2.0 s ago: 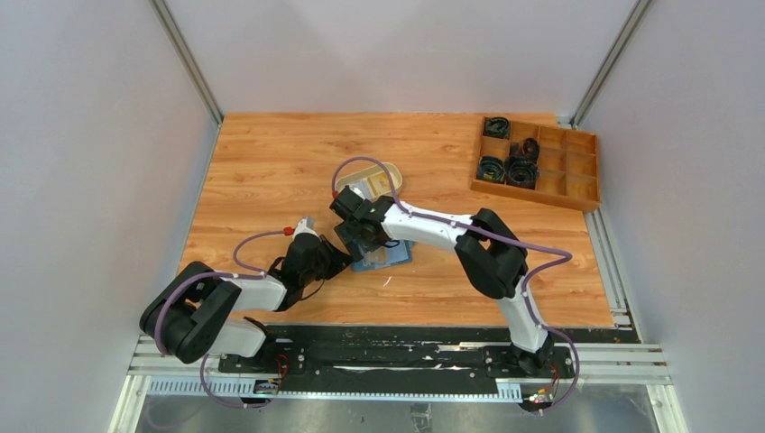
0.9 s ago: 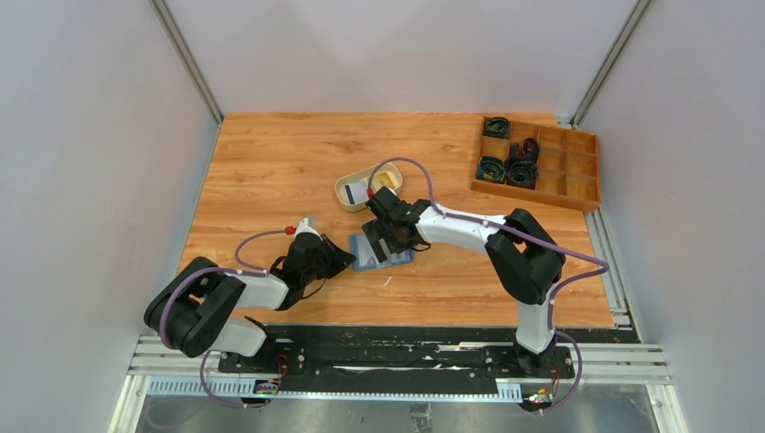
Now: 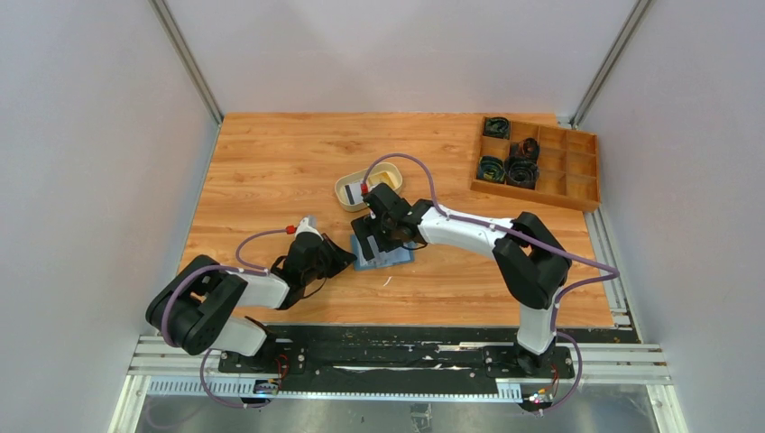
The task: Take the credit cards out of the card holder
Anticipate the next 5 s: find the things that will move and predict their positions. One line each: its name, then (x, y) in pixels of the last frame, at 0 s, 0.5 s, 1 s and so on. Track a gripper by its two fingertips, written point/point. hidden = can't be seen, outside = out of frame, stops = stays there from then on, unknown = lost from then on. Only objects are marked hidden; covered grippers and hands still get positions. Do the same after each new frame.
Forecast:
robot's right gripper: (366, 255)/(394, 242) (366, 257)/(394, 245) (365, 257)/(391, 247) (358, 259)/(381, 250) (358, 257)/(386, 244) (367, 258)/(389, 247) (364, 258)/(390, 245) (371, 253)/(397, 239) (402, 239)/(430, 221) (365, 239)/(394, 220) (357, 251)/(385, 234)

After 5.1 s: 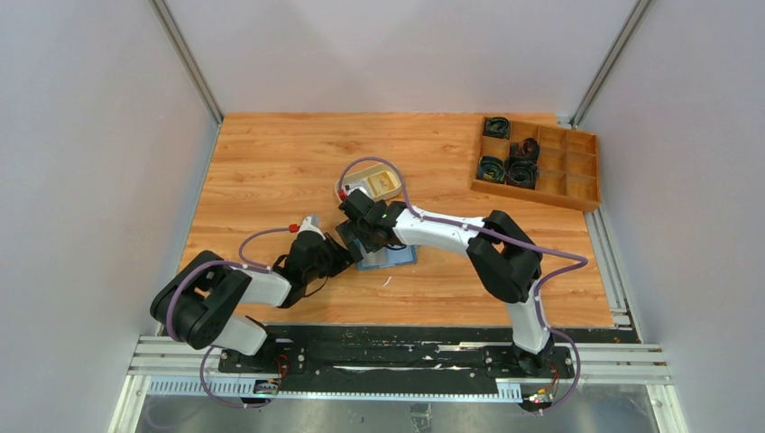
robot's right gripper: (358, 253)/(386, 236) (369, 255)/(396, 237) (374, 250)/(401, 232) (371, 244)/(398, 225) (363, 244)/(390, 225) (359, 258)/(385, 239) (363, 257)/(389, 240) (373, 250)/(395, 238) (368, 250)/(391, 238) (372, 248)/(395, 237) (385, 243)/(409, 229)

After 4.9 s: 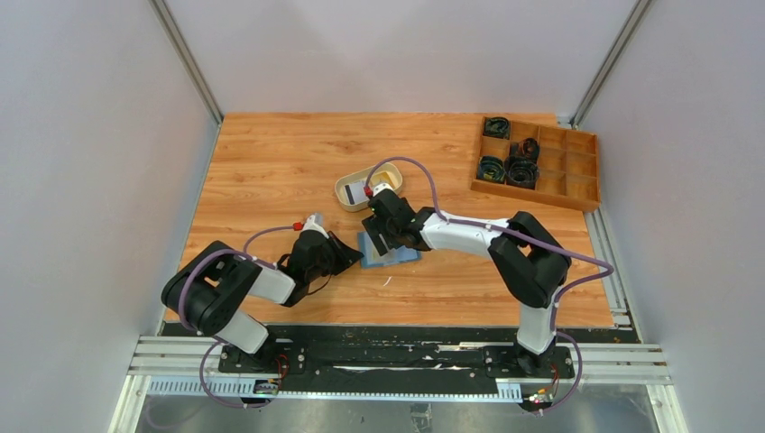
robot's right gripper: (382, 244)/(406, 230) (405, 242)/(429, 225) (413, 217)/(441, 201) (372, 236)/(398, 223) (369, 246)/(395, 233) (373, 247)/(398, 234) (380, 246)/(406, 228) (373, 239)/(396, 216) (378, 245)/(403, 224) (381, 244)/(404, 239) (378, 243)/(394, 246)

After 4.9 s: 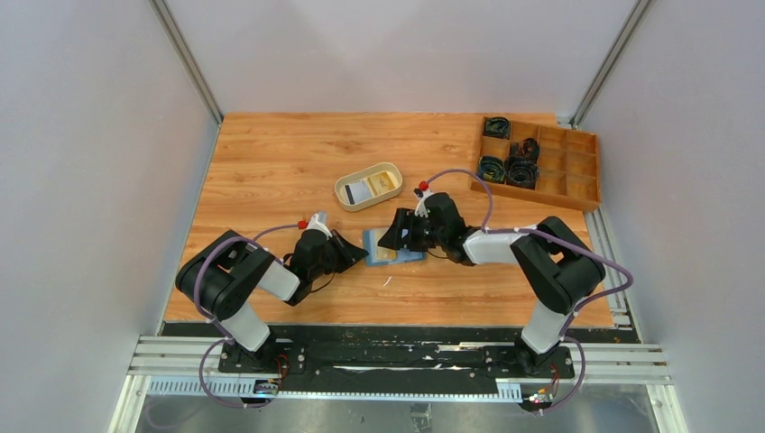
gold credit card: (384, 245) (382, 244) (380, 244) (381, 246) (389, 246) (399, 246) (405, 233) (398, 203) (390, 180) (383, 175) (382, 180)
robot's right gripper: (379, 243)/(397, 244) (376, 241)/(389, 244) (380, 243)/(382, 244) (375, 243)/(380, 246) (385, 244)/(389, 247) (395, 249)/(397, 250) (417, 243)/(417, 243) (409, 185)/(409, 185) (394, 183)/(394, 183) (388, 180)/(388, 180) (388, 179)/(397, 179)

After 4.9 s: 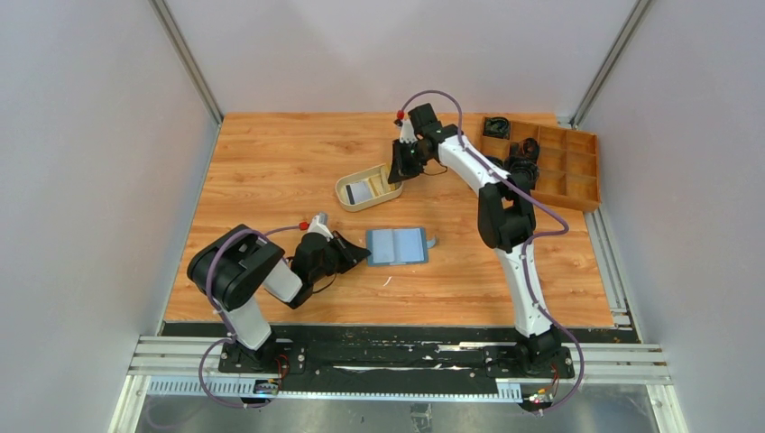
blue card holder: (397, 246) (398, 250) (399, 254) (402, 256) (401, 256) (400, 257) (399, 260) (401, 266) (394, 268) (391, 265) (388, 259)
white credit card: hidden hidden hidden hidden hidden hidden hidden hidden (398, 268) (390, 265) (377, 259)
robot's right gripper: (389, 182)/(391, 182) (386, 168)/(408, 165) (372, 247)/(400, 233) (372, 257)/(401, 243) (374, 258)/(403, 244) (375, 257)/(404, 244) (378, 257)/(408, 244) (382, 259)/(413, 245) (389, 262)/(418, 246) (374, 252)/(401, 233) (379, 252)/(406, 243)

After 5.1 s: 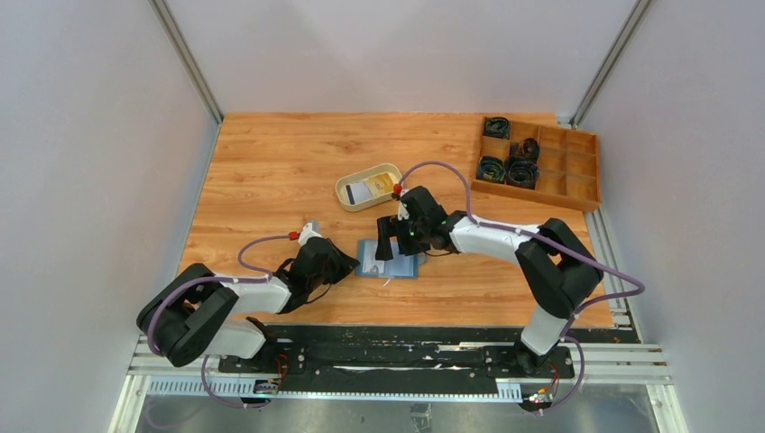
white credit card: (374, 258) (373, 258) (372, 258) (370, 258) (368, 256) (367, 254) (375, 251) (386, 239) (377, 207) (357, 179) (358, 189)
robot's right gripper: (377, 257)/(402, 251) (363, 259)/(384, 260) (365, 258)/(385, 263) (363, 252)/(380, 263) (357, 247)/(371, 260) (351, 243)/(363, 254) (370, 244)/(382, 254) (389, 260)/(389, 260) (369, 180)/(369, 180) (359, 183)/(359, 183) (356, 198)/(356, 198)

